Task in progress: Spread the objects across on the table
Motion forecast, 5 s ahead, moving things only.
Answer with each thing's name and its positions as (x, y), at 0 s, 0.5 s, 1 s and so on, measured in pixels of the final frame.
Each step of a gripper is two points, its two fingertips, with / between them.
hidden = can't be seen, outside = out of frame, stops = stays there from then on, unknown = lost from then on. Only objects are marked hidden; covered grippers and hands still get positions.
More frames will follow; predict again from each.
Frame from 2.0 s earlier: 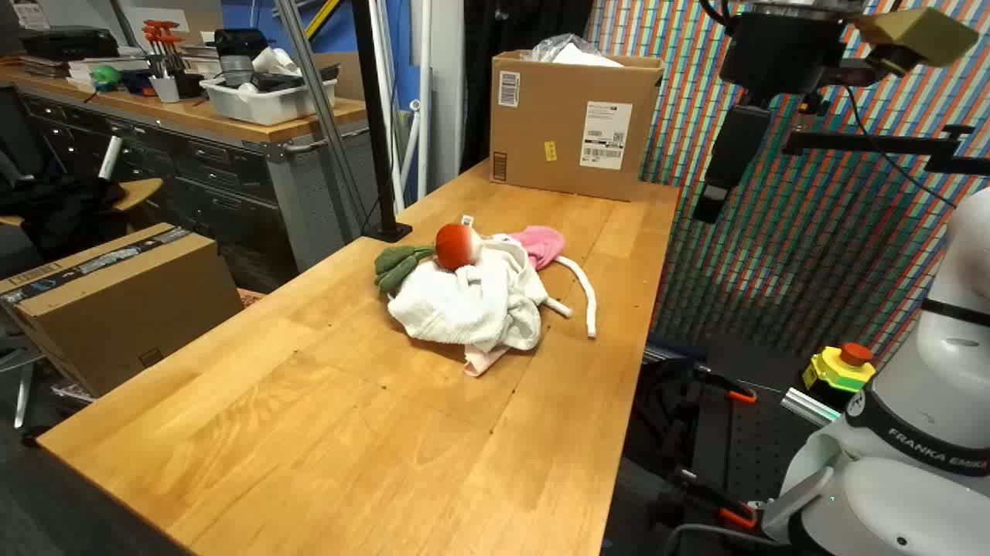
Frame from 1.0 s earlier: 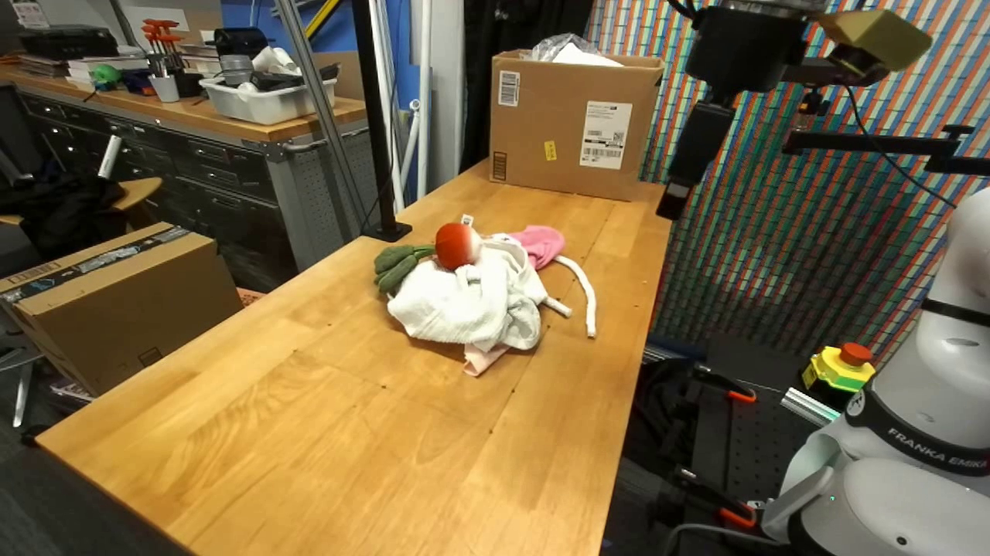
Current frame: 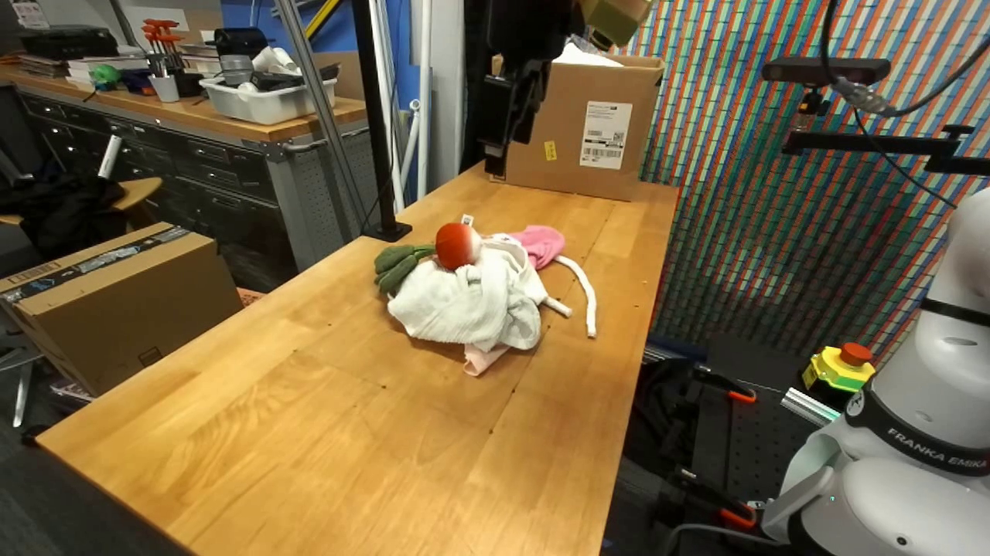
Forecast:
red plush radish with green leaves: (436, 255) (436, 255) (436, 255) (436, 255) (436, 255) (433, 258) (431, 256) (430, 226) (428, 196) (447, 164) (495, 143)
gripper: (520, 140)/(497, 170) (477, 156)/(452, 185) (474, 187)/(449, 215) (476, 209)/(452, 237) (471, 225)/(447, 253) (466, 230)/(441, 257) (465, 236)/(452, 252) (461, 241)/(458, 245) (452, 196)/(448, 201) (464, 137)/(460, 141) (517, 123)/(512, 127)

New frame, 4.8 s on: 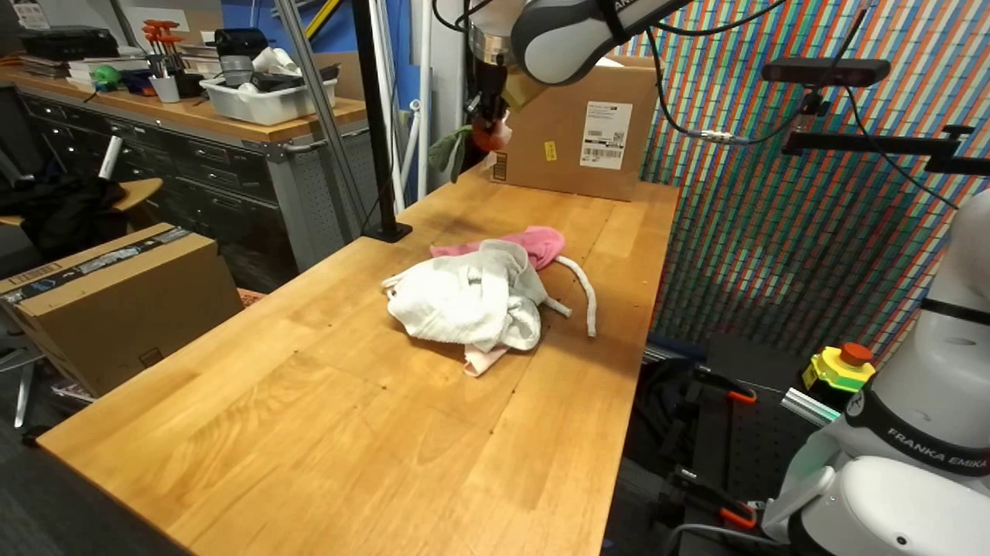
red plush radish with green leaves: (473, 142) (527, 144) (571, 153) (600, 162) (620, 212) stops
gripper: (495, 124)/(490, 128) (546, 127)/(541, 130) (586, 139)/(581, 143) (615, 147)/(606, 153) (622, 141)/(593, 161) (577, 142)/(542, 169) (529, 172)/(496, 208) (510, 220)/(482, 257) (515, 256)/(488, 291) (513, 281)/(490, 316) (511, 285)/(490, 318)

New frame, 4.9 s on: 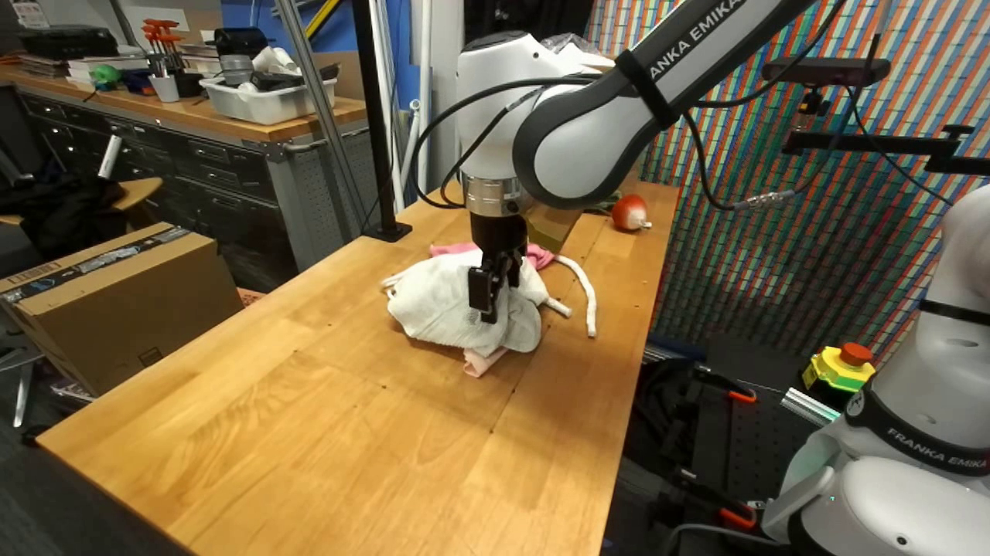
white towel: (467, 303) (465, 299) (460, 293) (436, 267) (391, 264) (326, 301) (246, 344) (233, 398) stops
gripper: (511, 284)/(490, 318) (506, 295)/(494, 315) (495, 288)/(490, 295) (464, 243)/(460, 251) (430, 228)/(427, 238) (370, 254)/(367, 267) (295, 300)/(289, 314) (257, 302)/(235, 333) (286, 257)/(242, 314) (378, 207)/(345, 251) (465, 206)/(438, 242)

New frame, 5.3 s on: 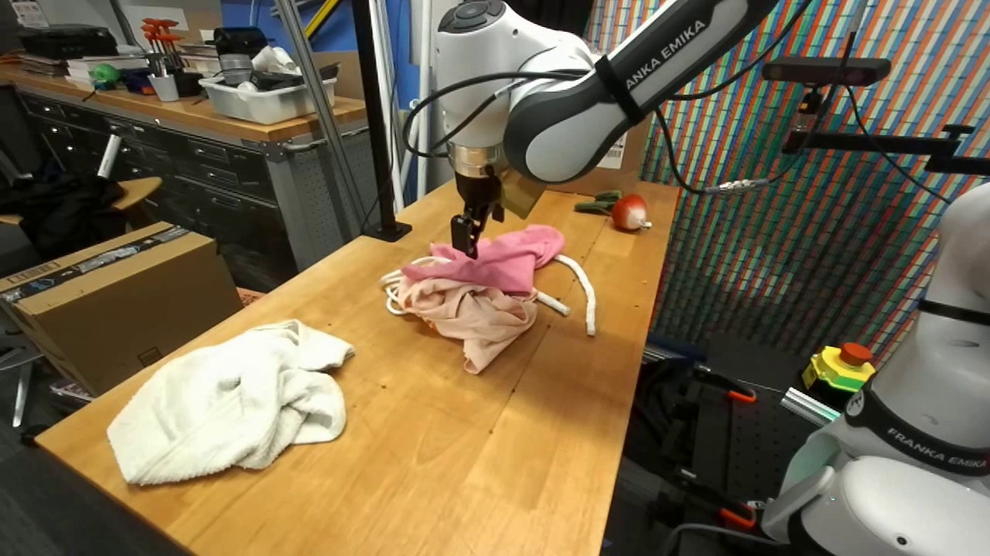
pink cloth: (497, 259) (497, 259) (497, 260) (497, 261) (497, 259) (488, 249) (486, 226) (486, 202) (472, 176) (476, 180) (474, 194)
peach printed shirt: (473, 317) (473, 317) (473, 317) (473, 317) (473, 317) (476, 306) (476, 298) stops
white rope: (489, 289) (489, 289) (489, 289) (489, 289) (489, 289) (487, 279) (489, 271) stops
gripper: (496, 220)/(473, 254) (514, 231)/(494, 263) (524, 251)/(507, 279) (521, 262)/(513, 274) (518, 266)/(517, 269) (513, 249)/(511, 251) (512, 198)/(510, 199) (505, 160)/(503, 161) (488, 115)/(485, 115) (490, 113)/(480, 115) (507, 130)/(476, 143)

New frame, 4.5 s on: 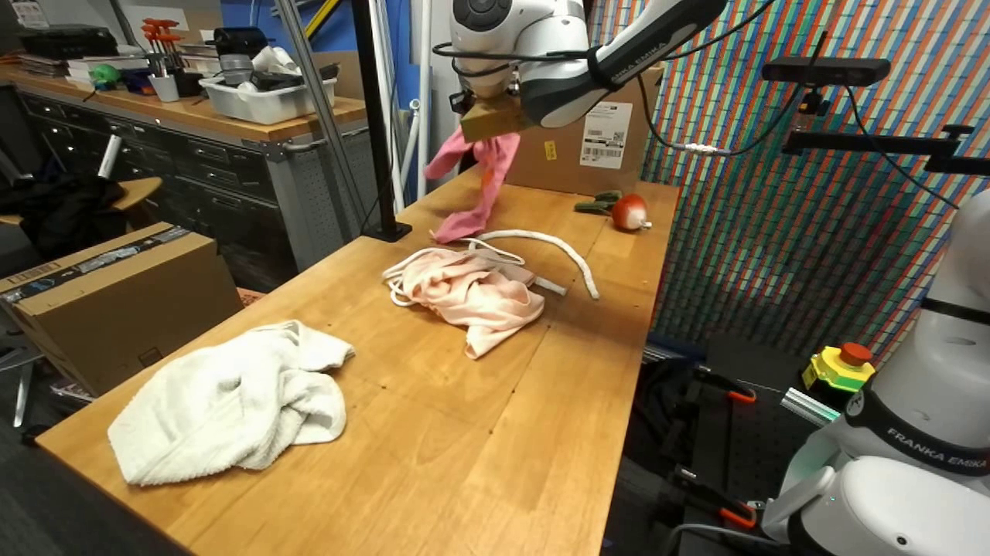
pink cloth: (476, 179) (475, 193) (473, 206) stops
gripper: (488, 112)/(480, 114) (507, 129)/(477, 140) (497, 158)/(460, 181) (485, 188)/(454, 222) (489, 233)/(475, 276) (508, 264)/(505, 307) (503, 295)/(505, 338) (489, 303)/(491, 347) (491, 297)/(492, 340) (489, 305)/(489, 333) (479, 319)/(479, 324)

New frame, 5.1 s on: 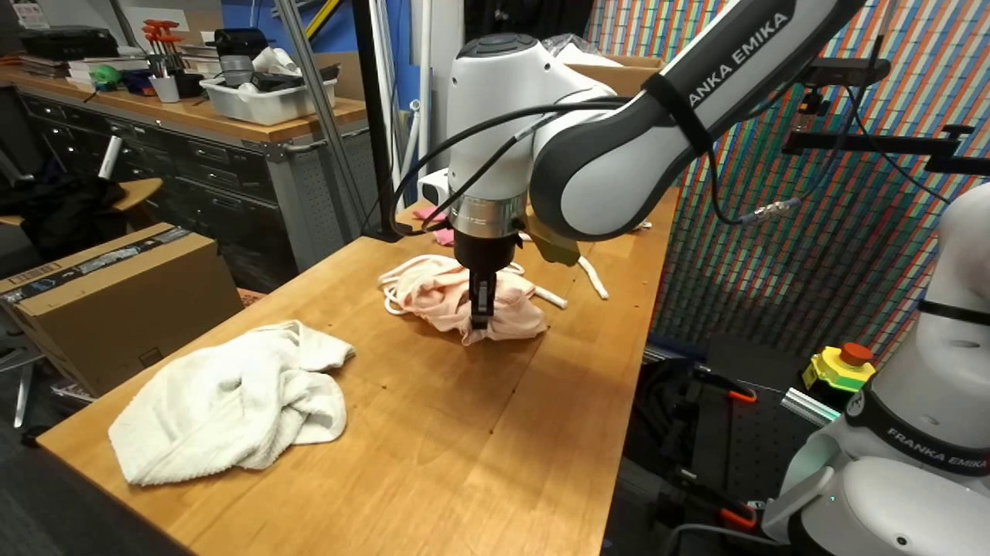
peach printed shirt: (469, 300) (459, 273) (449, 246) (443, 227) (433, 240) (430, 308) (472, 365) (522, 392) (517, 425) (490, 458) (492, 470)
white rope: (489, 273) (488, 279) (486, 285) (486, 287) (485, 288) (479, 293) stops
gripper: (479, 320)/(479, 324) (475, 316)/(475, 319) (458, 216)/(457, 220) (451, 143)/(449, 146) (436, 146)/(434, 148) (442, 201)/(443, 204) (525, 290)/(529, 293) (609, 274)/(617, 273) (559, 319)/(566, 320) (471, 376)/(474, 380) (496, 389)/(503, 403)

